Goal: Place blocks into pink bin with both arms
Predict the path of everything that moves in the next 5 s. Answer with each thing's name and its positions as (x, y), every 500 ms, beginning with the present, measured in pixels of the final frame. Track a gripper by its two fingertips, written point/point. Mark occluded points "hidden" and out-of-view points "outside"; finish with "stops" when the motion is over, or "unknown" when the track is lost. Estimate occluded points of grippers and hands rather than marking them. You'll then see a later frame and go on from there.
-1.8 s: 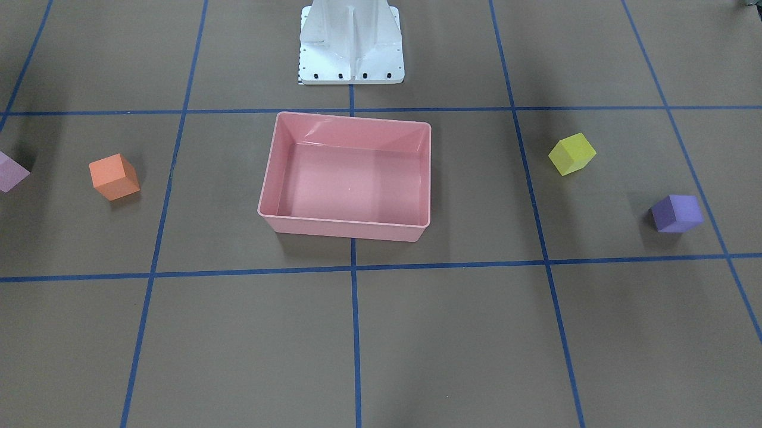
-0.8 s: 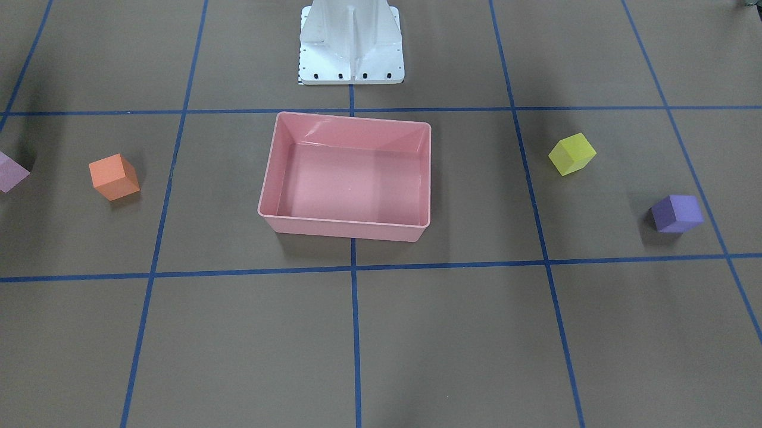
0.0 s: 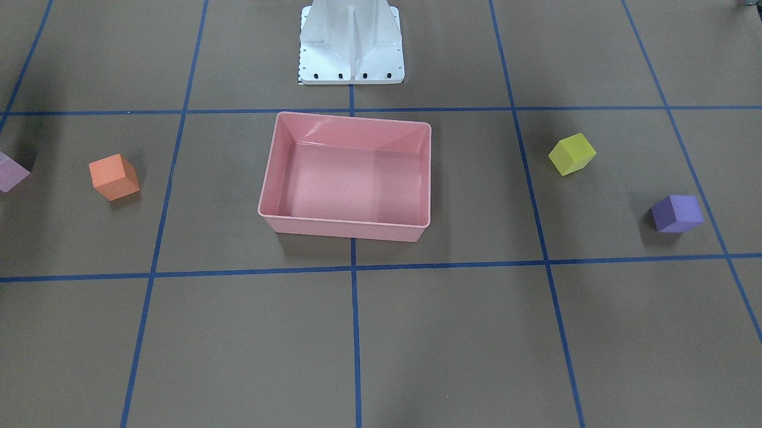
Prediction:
purple block: (676, 214) (676, 214) (676, 214) (676, 214) (677, 215) (654, 210) (592, 195) (530, 181) (476, 171) (428, 163) (379, 155)
robot's left gripper: outside/(752, 174) (745, 199)/(702, 186) (718, 208)/(676, 202) (710, 213)/(669, 208) (695, 215)/(664, 210) (686, 215)/(660, 210) (655, 204)/(627, 200) (547, 180)/(519, 175) (432, 144)/(403, 140) (405, 123)/(367, 119) (499, 118)/(451, 110)
robot's right gripper: outside outside outside outside outside outside outside outside (27, 175)/outside (95, 181)/(45, 192) (123, 176)/(76, 187)

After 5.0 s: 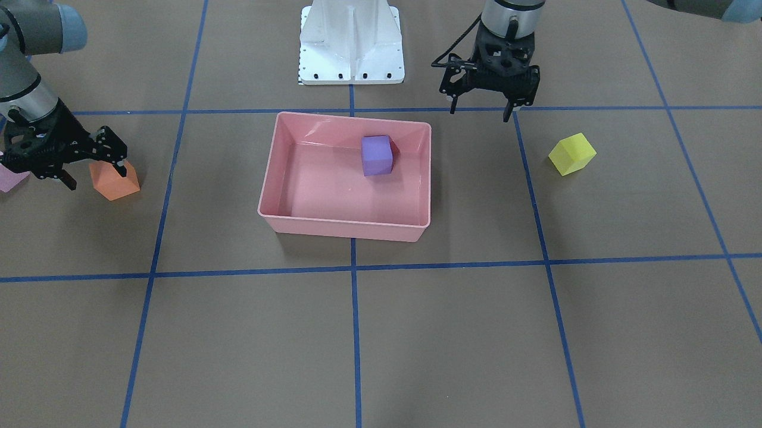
orange block: (114, 177) (114, 177) (130, 177) (148, 176) (171, 176) (215, 178) (260, 180) (295, 182) stops
robot's left gripper: (502, 119)/(455, 111) (520, 126)/(472, 118) (519, 126)/(471, 119) (521, 129)/(473, 121) (555, 140)/(506, 130) (600, 154)/(555, 142) (625, 160)/(583, 147) (635, 154)/(594, 147) (636, 151)/(598, 154) (616, 150)/(582, 158) (604, 147)/(569, 155)
robot's right gripper: (123, 176)/(76, 187) (128, 174)/(83, 186) (132, 175)/(89, 185) (153, 178)/(124, 184) (182, 176)/(150, 181) (233, 158)/(199, 159) (291, 152)/(259, 150) (312, 144)/(265, 142) (284, 156)/(233, 156) (222, 170)/(165, 175) (175, 178)/(116, 185)

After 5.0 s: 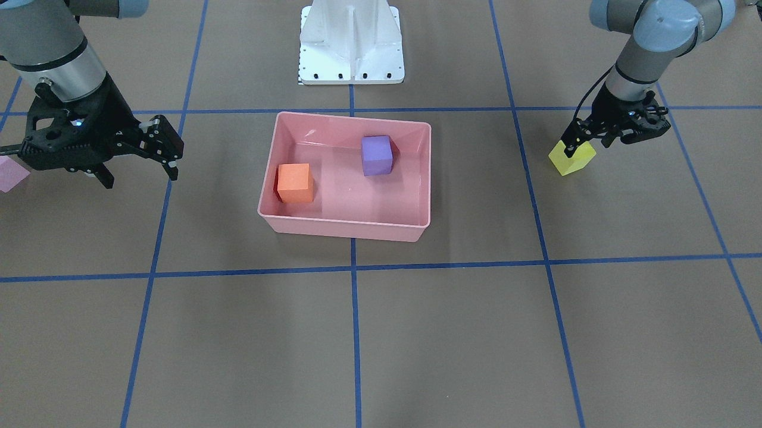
yellow block: (571, 153) (573, 153) (573, 152) (561, 140) (486, 142) (428, 164) (396, 185) (376, 197) (356, 209) stops
robot's left gripper: (603, 147)/(569, 155) (599, 147)/(565, 155) (587, 150)/(562, 155) (571, 137)/(548, 140) (503, 132)/(476, 135) (437, 157)/(407, 162) (430, 173)/(381, 177) (500, 171)/(449, 167) (608, 175)/(554, 163) (664, 180)/(608, 164) (691, 179)/(635, 162)
robot's right gripper: (174, 178)/(115, 185) (165, 180)/(105, 187) (161, 180)/(102, 187) (145, 182)/(85, 189) (86, 182)/(25, 192) (12, 165)/outside outside outside outside outside outside

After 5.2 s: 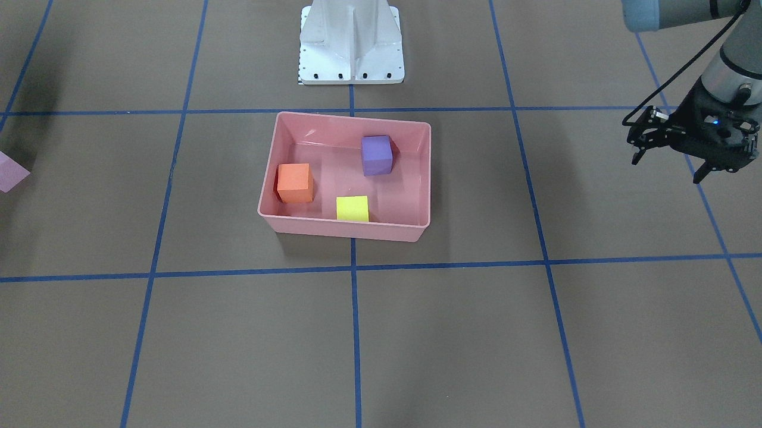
light pink block: (7, 171) (6, 172) (5, 173) (5, 174) (7, 176) (17, 191) (42, 202) (103, 208) (215, 173) (262, 163) (296, 157)
robot's left gripper: (692, 179)/(636, 162) (692, 178)/(637, 161) (693, 178)/(637, 161) (692, 178)/(637, 161) (692, 178)/(636, 161) (692, 178)/(637, 161) (693, 178)/(637, 161) (695, 174)/(639, 161) (745, 173)/(686, 163) outside/(733, 171) outside/(736, 173)
robot's right gripper: outside outside (6, 154)/outside (11, 153)/outside (10, 156)/outside (17, 175)/outside (53, 198)/(23, 210) (133, 204)/(103, 211) (235, 174)/(202, 175) (325, 147)/(288, 148) (350, 130)/(302, 130)

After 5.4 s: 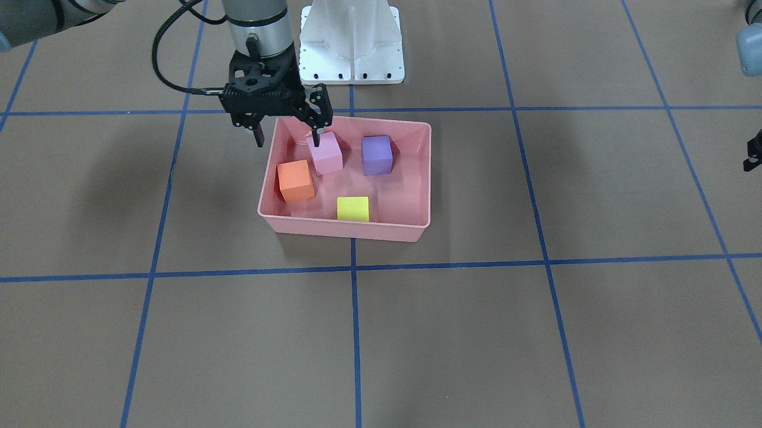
robot's left gripper: outside/(748, 167) outside outside outside outside outside outside outside outside outside outside
robot's right gripper: (315, 148)/(263, 148) (204, 179)/(143, 186) (75, 198)/(6, 214) outside outside outside outside outside outside stops

